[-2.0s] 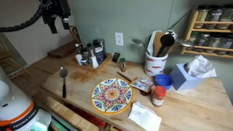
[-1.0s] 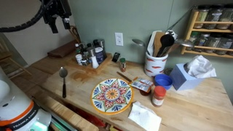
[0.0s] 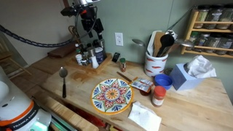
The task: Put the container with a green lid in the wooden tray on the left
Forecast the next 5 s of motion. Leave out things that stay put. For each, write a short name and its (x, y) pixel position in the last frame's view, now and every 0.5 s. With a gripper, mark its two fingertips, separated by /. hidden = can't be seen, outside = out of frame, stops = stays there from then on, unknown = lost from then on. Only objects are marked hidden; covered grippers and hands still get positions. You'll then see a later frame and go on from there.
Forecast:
spice jar with green lid: (123, 65) (123, 65) (123, 65) (123, 65) (123, 65) (123, 65) (123, 65) (121, 64) (118, 53) (107, 46) (96, 38)
gripper: (101, 39)/(92, 38) (107, 46)/(99, 44) (108, 46)/(100, 44) (114, 54)/(106, 50) (120, 61)/(112, 57) (125, 62)/(117, 57) (126, 64)/(121, 61) (123, 65)/(119, 63) (120, 52)/(116, 50) (105, 30)/(100, 30) (90, 30)/(85, 31)

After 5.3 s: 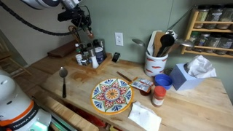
spice jar with green lid: (89, 32) (88, 37) (90, 43) (92, 44) (94, 46) (95, 47) (96, 48) hidden hidden hidden hidden
gripper: (91, 30)/(86, 31) (89, 34)/(85, 35) (92, 39)/(87, 40) (94, 43)/(90, 44) (96, 46)/(91, 47) (96, 46)/(91, 47) (95, 49)/(91, 49) stops

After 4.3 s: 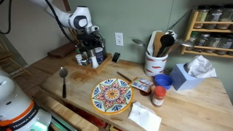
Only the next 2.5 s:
gripper: (95, 50)/(90, 50) (95, 51)/(90, 51) (97, 49)/(89, 49) (92, 46)/(82, 45) (93, 39)/(83, 39) (95, 42)/(85, 41)

